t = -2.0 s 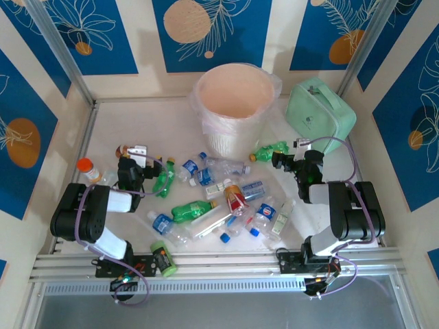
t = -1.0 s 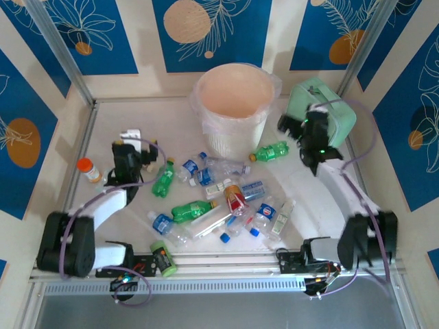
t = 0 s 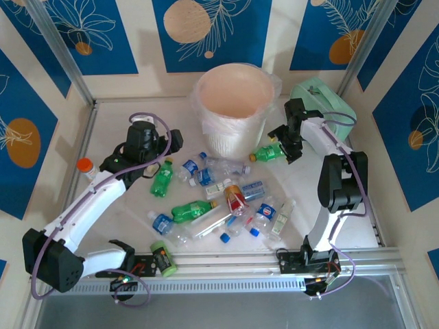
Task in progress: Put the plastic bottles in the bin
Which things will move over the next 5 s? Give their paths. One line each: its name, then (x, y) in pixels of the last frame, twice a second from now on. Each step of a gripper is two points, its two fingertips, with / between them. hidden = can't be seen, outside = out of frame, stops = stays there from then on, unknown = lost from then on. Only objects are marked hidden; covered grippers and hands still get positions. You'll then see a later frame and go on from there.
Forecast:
green bottle with yellow cap: (270, 152) (272, 156) (274, 160) (281, 145) (260, 113) (235, 88) (228, 100) (224, 105) hidden hidden hidden
robot's left gripper: (154, 141)/(176, 135) (157, 143)/(178, 137) (157, 145)/(178, 138) (155, 144)/(177, 137) (153, 148)/(174, 140) (144, 152)/(165, 143) (129, 165)/(149, 152) (118, 172)/(138, 157) (123, 171)/(142, 156) (128, 167)/(144, 155) (132, 168)/(143, 160)
robot's right gripper: (274, 143)/(287, 159) (272, 147)/(283, 163) (274, 154)/(282, 165) (283, 138)/(294, 147) (267, 86)/(279, 93) (233, 83)/(246, 86) (224, 99)/(236, 101) (218, 101)/(230, 103) (216, 90)/(242, 95) (229, 92)/(257, 96) (217, 128)/(244, 126)

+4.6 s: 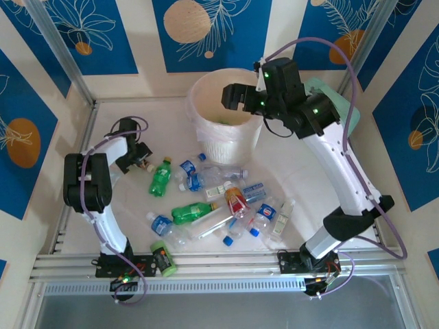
brown coffee bottle: (134, 158) (133, 158) (133, 131) (154, 106) (180, 94) (188, 91) (204, 83) (231, 75) (230, 88) hidden hidden
robot's left gripper: (129, 168)/(144, 157) (133, 167)/(142, 160) (133, 144)/(141, 136) (165, 114)/(170, 106) (191, 104)/(192, 97) (199, 101)/(200, 94) (190, 105)/(195, 92) (161, 124)/(178, 111) (158, 134)/(176, 122) (152, 148)/(171, 136) (150, 165)/(168, 152)
robot's right gripper: (228, 96)/(256, 99) (216, 130)/(242, 128) (190, 141)/(215, 136) (176, 127)/(198, 125) (189, 119)/(206, 121) (193, 118)/(201, 119) (203, 113)/(210, 114) (231, 97)/(238, 99) (225, 101)/(242, 108) (217, 121)/(242, 121) (229, 191)/(254, 187)

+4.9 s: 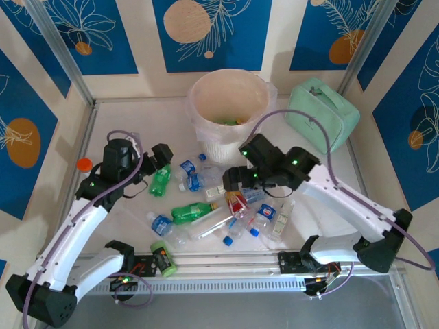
bottle with red and gold label: (235, 200) (235, 200) (235, 200) (235, 200) (235, 200) (234, 194) (232, 155) (239, 108) hidden hidden hidden
robot's left gripper: (150, 163)/(168, 151) (154, 172)/(170, 161) (159, 178)/(175, 170) (159, 184)/(175, 176) (159, 186)/(175, 179) (159, 186)/(175, 179) (159, 186)/(175, 179) (161, 183)/(177, 177) (169, 186)/(185, 184) (193, 204)/(208, 211) (200, 213)/(215, 225)
robot's right gripper: (229, 183)/(254, 179) (229, 201)/(251, 197) (229, 204)/(252, 201) (228, 209)/(251, 202) (233, 209)/(250, 202) (234, 204)/(248, 199) (224, 172)/(239, 169) (236, 107)/(247, 111) (234, 96)/(253, 105) (253, 131)/(272, 140) (262, 159)/(280, 169)

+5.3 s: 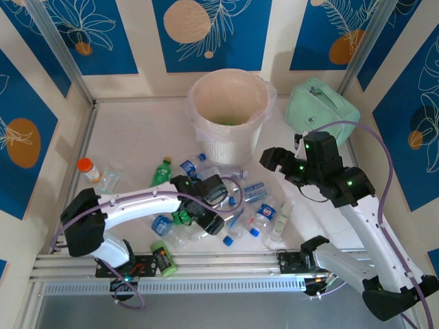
clear square unlabelled bottle: (211, 222) (212, 224) (213, 224) (213, 223) (214, 205) (216, 190) (218, 188) (220, 186) (221, 182) (221, 179) (218, 178)
robot's left gripper: (201, 215)/(216, 228) (203, 218)/(217, 232) (203, 218)/(216, 233) (205, 219)/(215, 231) (203, 208)/(213, 219) (206, 188)/(219, 198) (212, 186)/(224, 195) (212, 181)/(228, 191) (201, 172)/(218, 173) (220, 173)/(224, 170) (222, 174)/(223, 171)
robot's right gripper: (264, 158)/(281, 168) (265, 157)/(283, 167) (266, 158)/(284, 168) (267, 158)/(284, 169) (266, 159)/(282, 169) (239, 167)/(255, 173) (225, 168)/(240, 171) (227, 166)/(238, 167) (236, 158)/(246, 161) (234, 156)/(240, 159) (232, 154)/(237, 157)

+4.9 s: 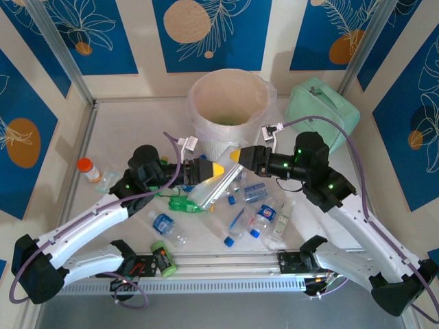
clear square unlabelled bottle: (217, 178) (218, 178) (218, 169) (221, 131) (229, 97) (236, 114) (238, 124) stops
robot's left gripper: (222, 174)/(223, 170) (224, 175)/(225, 171) (225, 171)/(225, 168) (218, 129)/(222, 126) (220, 92)/(231, 91) (214, 93)/(233, 93) (202, 90)/(226, 91) (168, 141)/(190, 141) (168, 160)/(190, 156) (168, 161)/(189, 158) (168, 164)/(189, 160)
robot's right gripper: (232, 154)/(237, 157) (233, 155)/(238, 158) (232, 150)/(238, 154) (262, 144)/(276, 156) (276, 168)/(292, 180) (282, 177)/(300, 190) (280, 186)/(300, 199) (280, 209)/(301, 221) (276, 213)/(296, 223) (276, 216)/(294, 225) (277, 218)/(291, 224)

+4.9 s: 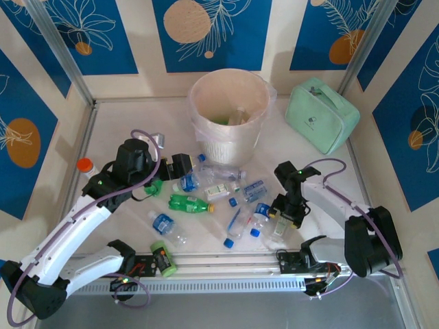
clear bottle with white and green label: (281, 223) (282, 220) (275, 189) (262, 158) (247, 126) (241, 97) (240, 88) (227, 110) (220, 123) stops
robot's right gripper: (276, 217)/(292, 224) (279, 216)/(292, 222) (279, 182)/(290, 189) (259, 154)/(268, 160) (245, 128)/(253, 133) (239, 92)/(248, 98) (237, 85)/(246, 91) (235, 80)/(251, 90) (249, 123)/(268, 129) (265, 191)/(284, 199) (262, 199)/(280, 208)

